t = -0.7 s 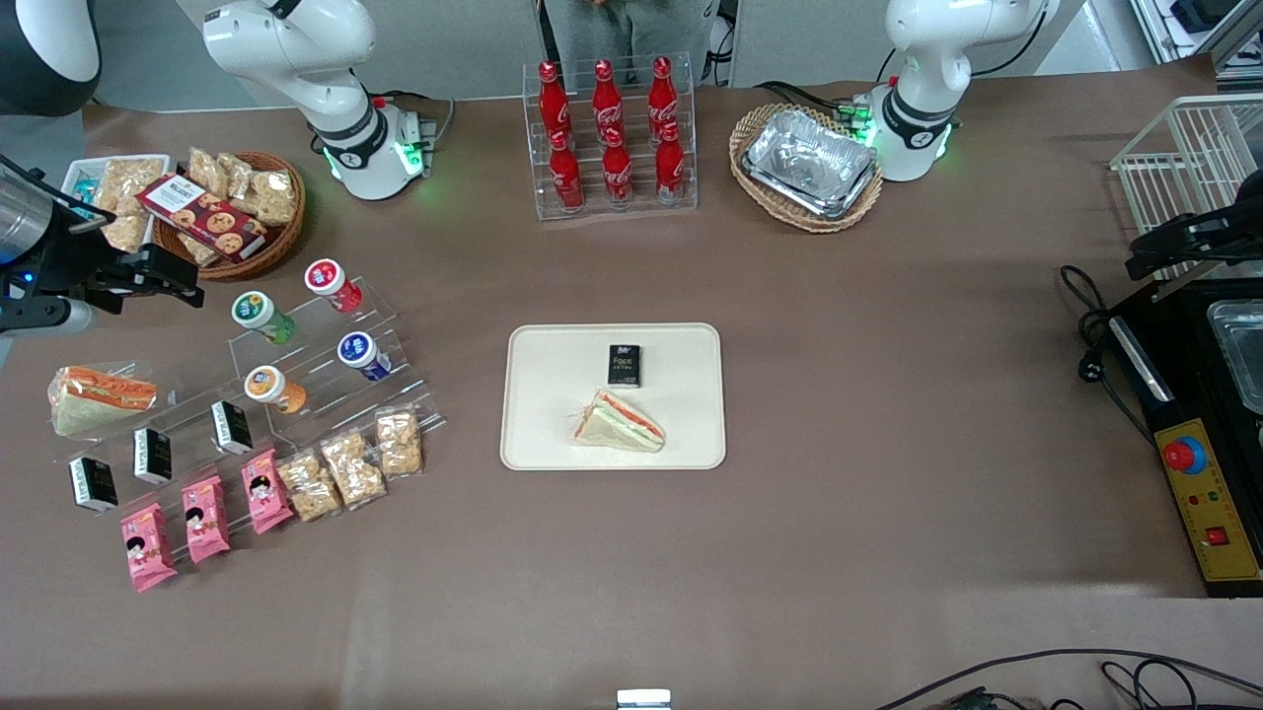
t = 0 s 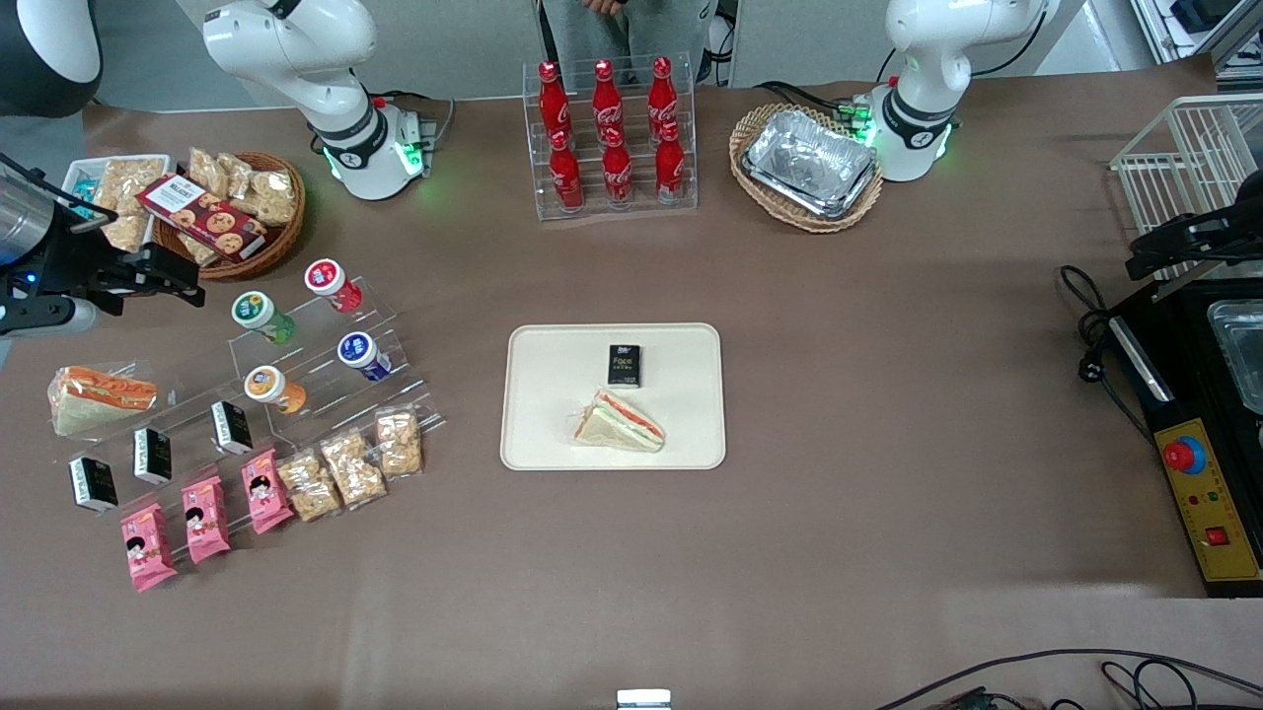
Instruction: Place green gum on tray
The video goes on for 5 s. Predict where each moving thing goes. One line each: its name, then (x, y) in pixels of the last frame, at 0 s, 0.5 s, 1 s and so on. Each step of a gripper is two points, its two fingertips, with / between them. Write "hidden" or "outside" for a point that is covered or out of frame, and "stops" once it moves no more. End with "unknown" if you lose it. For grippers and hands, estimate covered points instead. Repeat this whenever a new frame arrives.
green gum bottle: (262, 316) (262, 316) (262, 316) (262, 316) (262, 316) (262, 316) (262, 316) (262, 316) (256, 316) (211, 273) (298, 239)
left gripper: (203, 302)/(197, 280) (195, 259)/(195, 239) (188, 217)/(193, 197) (214, 251)/(221, 230) (243, 288)/(250, 267) (261, 313)/(269, 291) (262, 318)/(271, 295) (264, 322)/(273, 299) (258, 323)/(268, 299) (209, 274)/(217, 252) (299, 240)/(307, 217)

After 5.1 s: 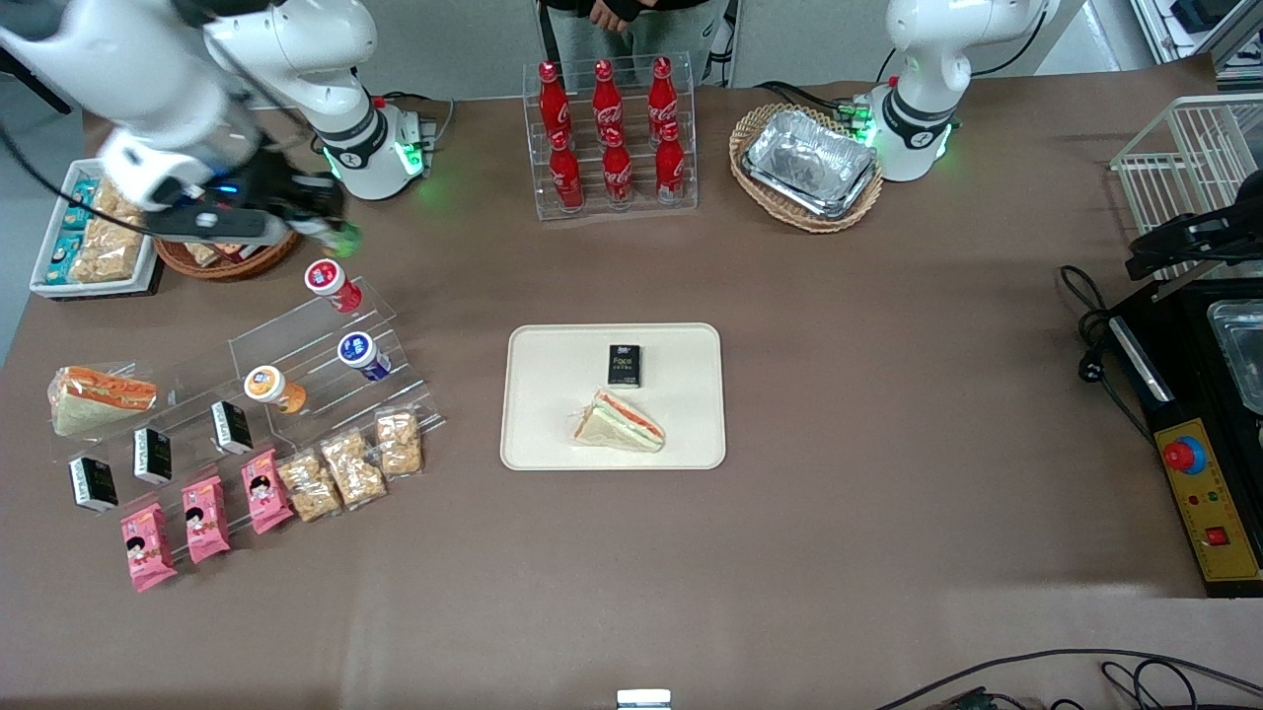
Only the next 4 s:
green gum bottle: (330, 233) (411, 286) (492, 339) (530, 363) stops
left gripper: (332, 235)/(339, 211) (411, 293)/(422, 268) (491, 350)/(505, 325) (530, 378)/(546, 353) (535, 381)/(553, 356) (540, 383)/(559, 359) (470, 366)/(484, 342) (336, 332)/(339, 308) (251, 310)/(247, 286)

